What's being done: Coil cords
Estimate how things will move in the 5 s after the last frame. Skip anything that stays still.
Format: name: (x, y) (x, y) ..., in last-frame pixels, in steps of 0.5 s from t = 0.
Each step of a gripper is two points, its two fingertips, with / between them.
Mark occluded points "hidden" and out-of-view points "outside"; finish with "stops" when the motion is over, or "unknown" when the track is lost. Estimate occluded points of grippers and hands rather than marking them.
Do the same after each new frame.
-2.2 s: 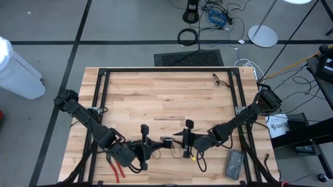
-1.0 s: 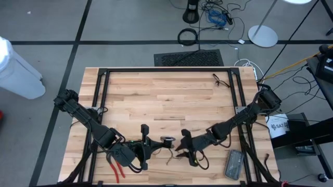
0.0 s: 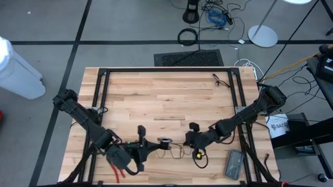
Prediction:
black wire spool: (165, 143) (147, 138) (133, 128) (130, 128) (140, 133) (146, 134) (151, 134) (151, 137) (151, 139) (156, 139) (160, 138)
thin brown cord: (176, 152) (178, 148) (176, 144) (177, 145) (169, 142) (168, 140) (168, 138) (171, 137) (174, 136) (178, 138) (184, 155)
robot's left gripper: (161, 146)/(161, 146) (144, 141)/(144, 142) (130, 133)/(130, 133) (127, 132)/(127, 133) (137, 137)/(137, 137) (148, 137)/(148, 138) (148, 137)/(148, 138) (148, 138)/(149, 138) (148, 143)/(148, 143) (151, 141)/(151, 141) (157, 141)/(157, 141)
robot's right gripper: (183, 145)/(183, 145) (194, 139)/(194, 139) (200, 138)/(200, 138) (201, 140)/(201, 139) (187, 136)/(188, 134) (166, 147)/(166, 141) (161, 146)/(162, 140) (160, 143)/(160, 143) (174, 142)/(174, 142) (183, 150)/(183, 150) (184, 151)/(184, 151)

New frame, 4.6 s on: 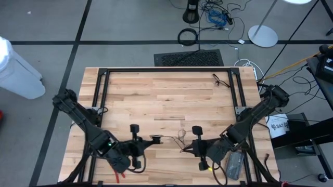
black wire spool: (157, 139) (161, 138) (168, 150) (173, 160) (176, 164) (178, 169) (178, 170) (179, 166) (180, 162) stops
thin brown cord: (179, 139) (186, 159) (183, 157) (176, 151) (173, 145) (174, 154) (173, 157) (172, 155) (173, 155) (173, 153) (172, 152)
robot's left gripper: (153, 141)/(153, 142) (157, 141)/(158, 141) (164, 149)/(164, 149) (168, 160)/(168, 161) (171, 166)/(171, 166) (172, 170)/(172, 170) (173, 170)/(173, 171) (174, 167)/(174, 167) (174, 162)/(174, 162) (177, 162)/(177, 163) (178, 161)/(177, 161)
robot's right gripper: (183, 150)/(183, 150) (184, 151)/(184, 151) (181, 148)/(181, 148) (175, 143)/(175, 143) (172, 140)/(172, 140) (170, 147)/(170, 147) (169, 149)/(169, 149) (169, 150)/(169, 150) (169, 150)/(169, 150) (167, 145)/(167, 145) (169, 144)/(169, 144)

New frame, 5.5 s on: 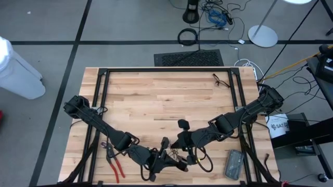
black wire spool: (182, 165) (182, 159) (181, 155) (181, 155) (182, 158) (184, 162) (182, 166) (177, 163) (172, 152) (171, 148) (169, 149)
robot's left gripper: (178, 164)/(178, 164) (177, 160)/(177, 160) (177, 155)/(177, 156) (177, 155)/(177, 156) (178, 158)/(178, 158) (179, 162)/(178, 163) (177, 166)/(177, 166) (172, 163)/(172, 163) (167, 152)/(167, 152) (167, 148)/(167, 149) (164, 150)/(164, 150)
robot's right gripper: (171, 147)/(171, 147) (170, 150)/(170, 150) (172, 154)/(172, 154) (178, 159)/(178, 159) (174, 148)/(174, 148) (170, 140)/(170, 140) (179, 150)/(178, 149) (193, 147)/(193, 145) (179, 157)/(179, 154) (171, 152)/(173, 144) (167, 148)/(168, 145)

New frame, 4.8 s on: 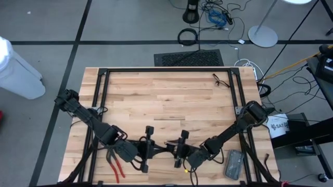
black wire spool: (171, 148) (166, 150) (164, 147) (164, 145) (164, 147) (164, 150) (169, 155) (171, 157) (168, 154) (165, 151) (163, 145)
thin brown cord: (177, 149) (177, 150) (178, 152) (179, 154) (182, 165) (174, 145) (169, 143) (166, 146) (166, 154) (167, 163) (164, 162)
robot's left gripper: (166, 149)/(166, 150) (162, 150)/(162, 151) (160, 149)/(160, 149) (160, 146)/(160, 147) (160, 148)/(160, 149) (160, 151)/(160, 152) (163, 158)/(163, 158) (168, 160)/(167, 160) (167, 165)/(167, 166) (163, 157)/(163, 157) (158, 148)/(158, 148)
robot's right gripper: (166, 148)/(167, 142) (169, 149)/(169, 149) (178, 153)/(178, 153) (184, 162)/(184, 162) (180, 156)/(180, 156) (178, 152)/(178, 152) (169, 145)/(169, 145) (167, 148)/(167, 148) (169, 152)/(169, 152) (184, 145)/(184, 143) (190, 153)/(190, 151)

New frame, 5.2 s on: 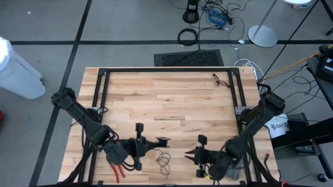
black wire spool: (163, 142) (162, 137) (162, 137) (161, 137) (155, 135) (147, 132) (144, 130) (144, 130) (144, 131) (145, 136) (146, 140)
thin brown cord: (163, 161) (158, 153) (157, 153) (157, 154) (157, 153) (163, 150) (173, 146) (174, 141) stops
robot's left gripper: (159, 145)/(159, 145) (158, 139)/(158, 140) (158, 140)/(158, 140) (158, 141)/(158, 141) (152, 136)/(152, 136) (143, 135)/(143, 136) (141, 134)/(141, 134) (141, 134)/(141, 135) (141, 135)/(141, 136) (143, 143)/(143, 143) (143, 143)/(143, 144)
robot's right gripper: (185, 155)/(186, 153) (171, 151)/(172, 145) (157, 150)/(158, 143) (155, 149)/(155, 147) (164, 149)/(164, 149) (175, 146)/(175, 146) (184, 153)/(184, 152) (182, 153)/(182, 149) (181, 145)/(181, 141) (166, 153)/(166, 148) (162, 145)/(162, 137)

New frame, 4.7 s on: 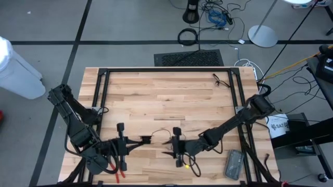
black wire spool: (146, 140) (146, 140) (146, 140) (146, 140) (146, 141) (145, 142) (146, 143) (148, 146) (152, 149) (158, 153) (162, 163)
thin brown cord: (172, 141) (172, 141) (172, 141) (172, 141) (174, 145) (176, 150) (175, 151) (174, 152) (172, 152) stops
robot's left gripper: (143, 143)/(143, 143) (143, 143)/(143, 144) (143, 144)/(143, 144) (143, 144)/(143, 144) (143, 145)/(143, 146) (142, 145)/(142, 145) (142, 145)/(142, 145) (145, 148)/(145, 148) (147, 150)/(147, 150) (153, 154)/(153, 154) (157, 164)/(157, 164)
robot's right gripper: (162, 152)/(162, 145) (162, 139)/(163, 132) (163, 134)/(164, 129) (164, 132)/(164, 131) (167, 136)/(167, 136) (178, 144)/(178, 144) (178, 145)/(178, 145) (180, 152)/(180, 152) (176, 147)/(176, 147) (173, 147)/(173, 147) (168, 143)/(168, 143)

